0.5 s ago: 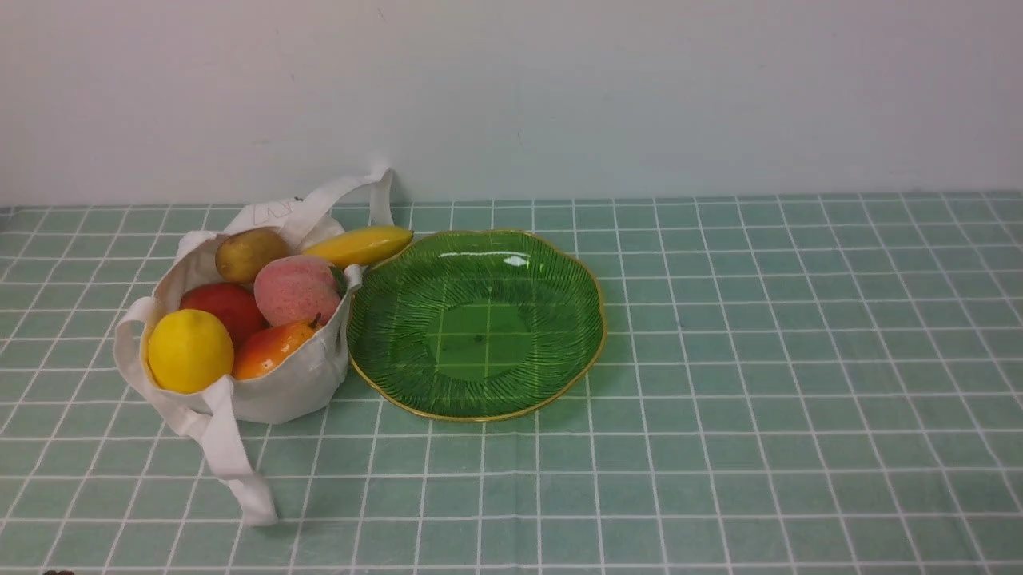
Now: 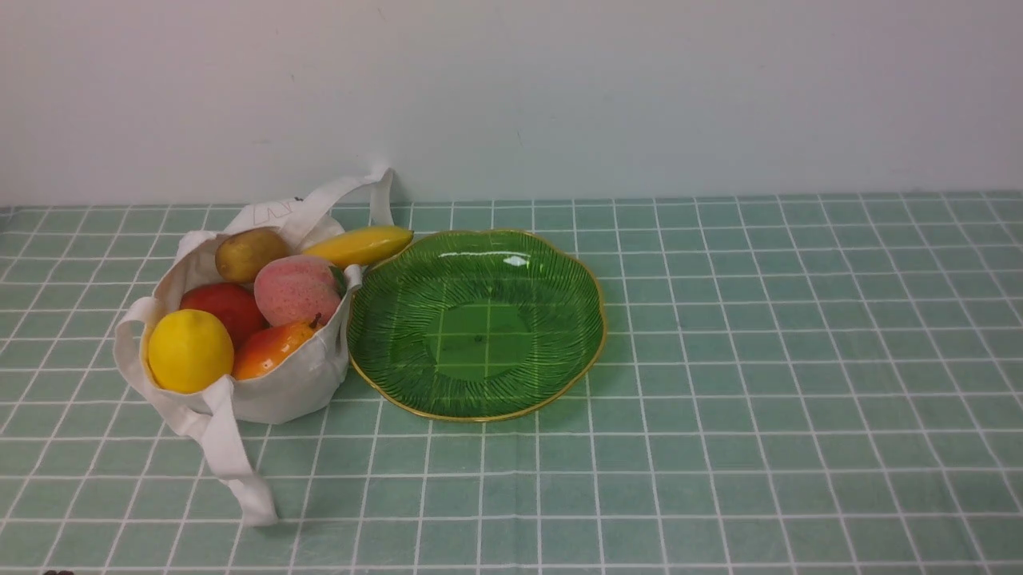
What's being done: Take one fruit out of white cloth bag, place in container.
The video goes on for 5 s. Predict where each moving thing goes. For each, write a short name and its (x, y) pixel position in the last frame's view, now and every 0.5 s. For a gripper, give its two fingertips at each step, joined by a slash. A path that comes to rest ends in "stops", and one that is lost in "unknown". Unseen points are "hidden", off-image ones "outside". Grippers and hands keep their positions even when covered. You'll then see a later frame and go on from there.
yellow lemon: (190, 351) (190, 351) (190, 351) (190, 351) (190, 351) (190, 351) (190, 352) (190, 355) (190, 358) (184, 330) (240, 245)
robot's left gripper: outside outside outside (119, 550)/(119, 550) (175, 526)/(175, 526) (114, 329)/(116, 329) (122, 313)/(186, 308) (148, 311)/(232, 309) (171, 334)/(229, 334) (142, 294)/(205, 293) (206, 195)/(270, 184)

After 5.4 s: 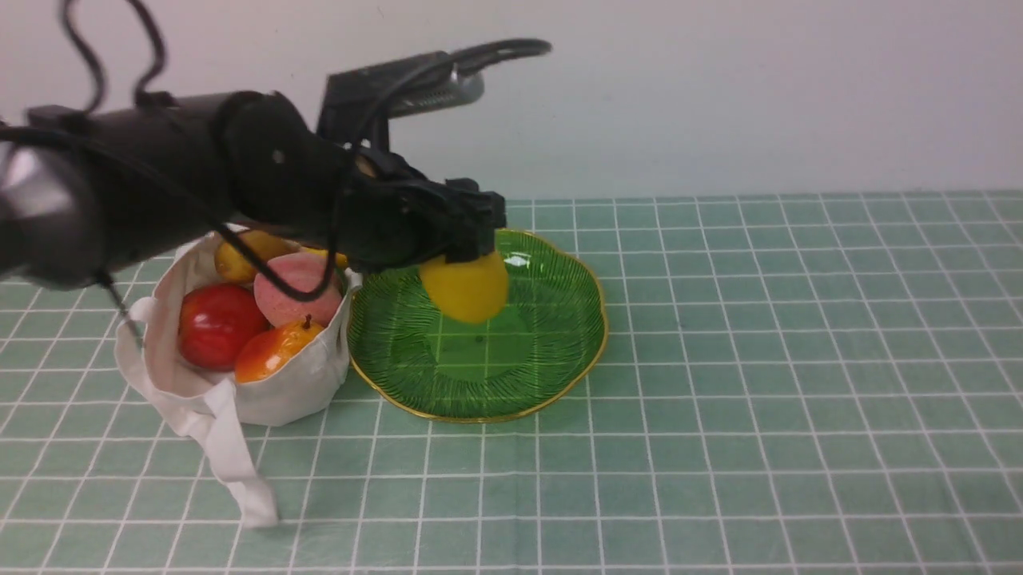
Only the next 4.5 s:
yellow lemon: (464, 281) (496, 337) (464, 341) (467, 353) stops
robot's left gripper: (434, 246)/(486, 240) (467, 291)/(533, 282) (463, 233)/(505, 233) (289, 266)/(289, 266) (224, 447)/(224, 447) (216, 498)/(216, 498) (161, 530)/(161, 530) outside stops

